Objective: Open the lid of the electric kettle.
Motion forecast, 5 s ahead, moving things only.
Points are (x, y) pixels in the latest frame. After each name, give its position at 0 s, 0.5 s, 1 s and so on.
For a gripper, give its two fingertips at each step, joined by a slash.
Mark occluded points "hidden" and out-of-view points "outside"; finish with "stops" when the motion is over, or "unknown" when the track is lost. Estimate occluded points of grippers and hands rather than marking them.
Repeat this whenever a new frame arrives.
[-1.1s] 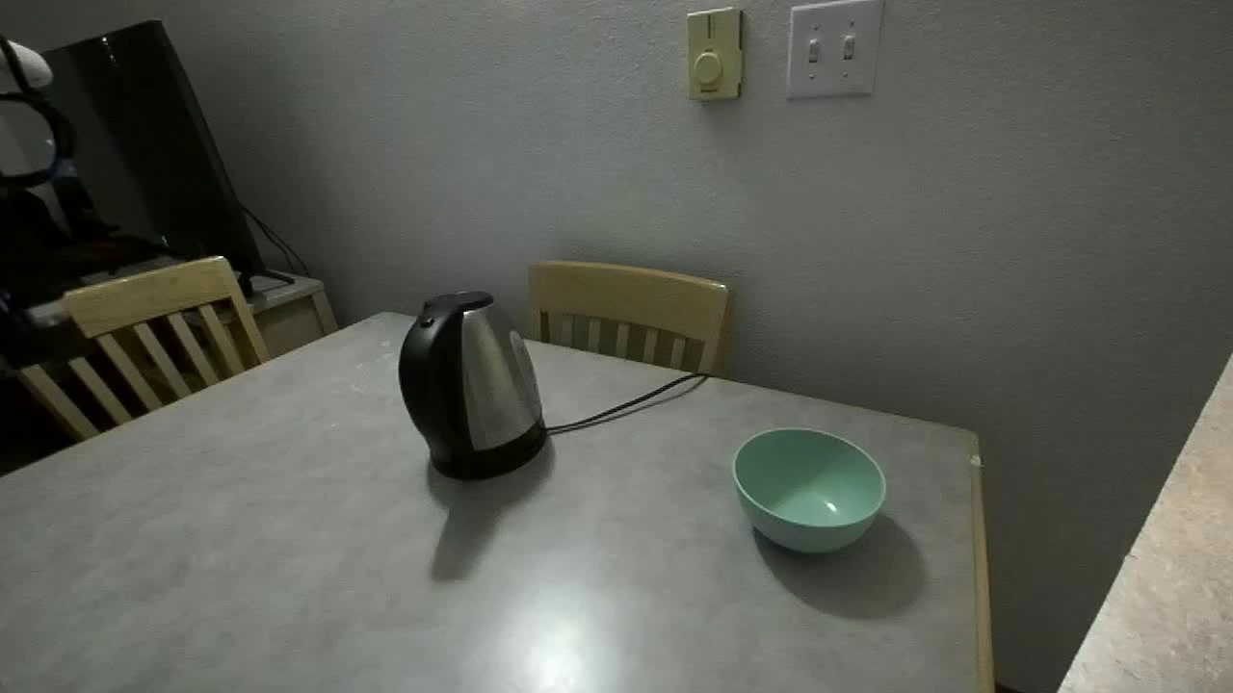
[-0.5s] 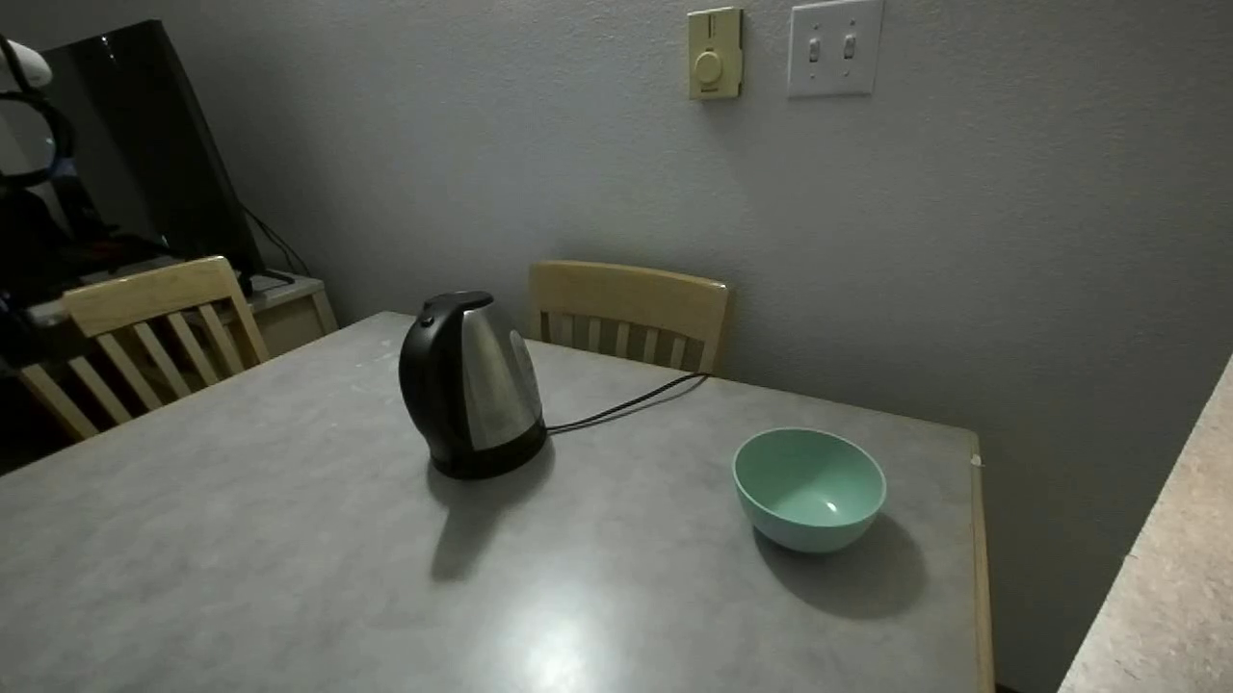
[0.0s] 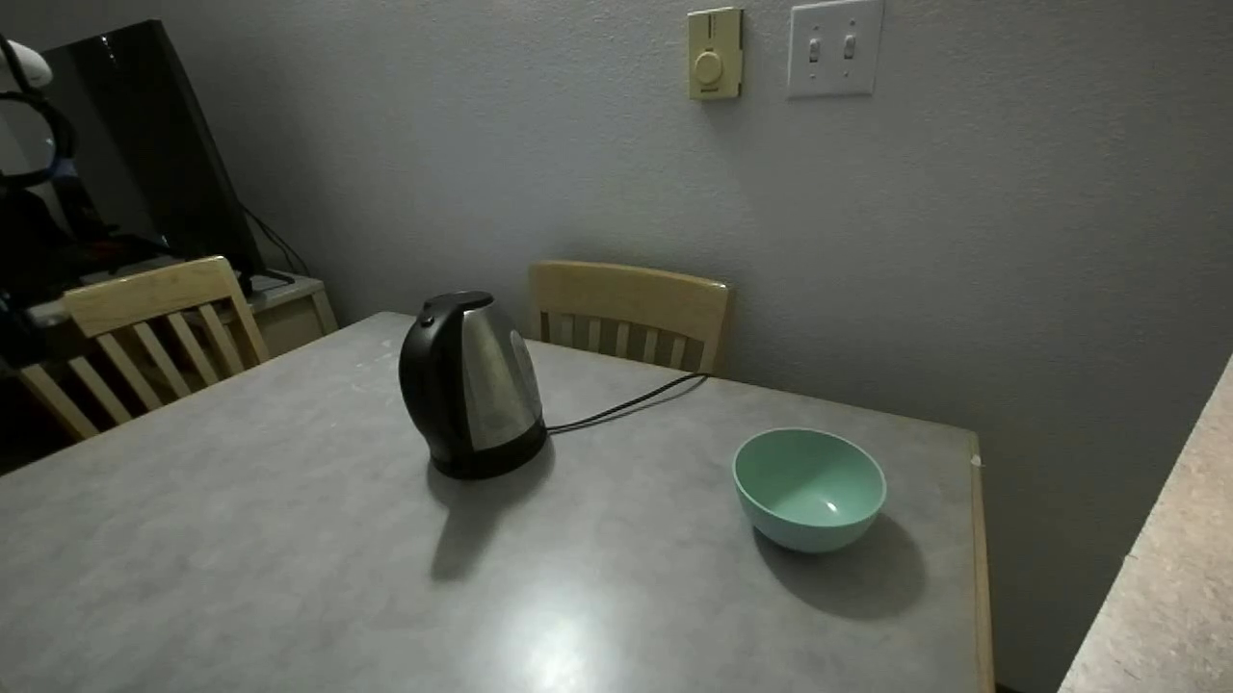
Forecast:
gripper: (77, 352)/(34, 360) (77, 352)/(34, 360) (154, 290)/(117, 272) (257, 204)/(236, 176) (291, 201)/(285, 187) (281, 201)/(279, 189) (331, 206)/(327, 194) (380, 258)/(380, 257) (404, 303)/(404, 302) (409, 328)/(408, 327) (412, 296)/(412, 296)

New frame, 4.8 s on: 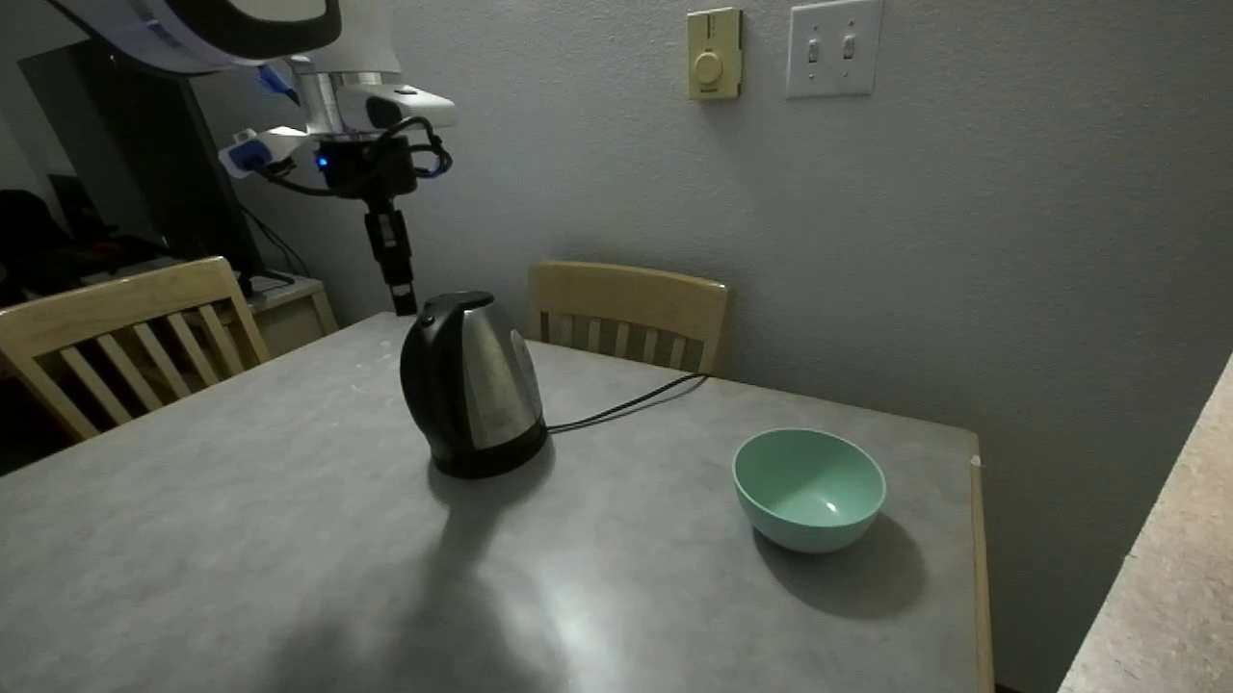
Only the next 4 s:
black kettle lid: (459, 300) (458, 299) (451, 275) stops
gripper: (409, 313)/(409, 313) (420, 286)/(420, 286) (423, 324)/(423, 323) (421, 318)/(421, 318) (409, 260)/(408, 260) (397, 218)/(397, 218) (399, 218)/(393, 213) (394, 213)/(386, 201) (387, 212)/(380, 196)

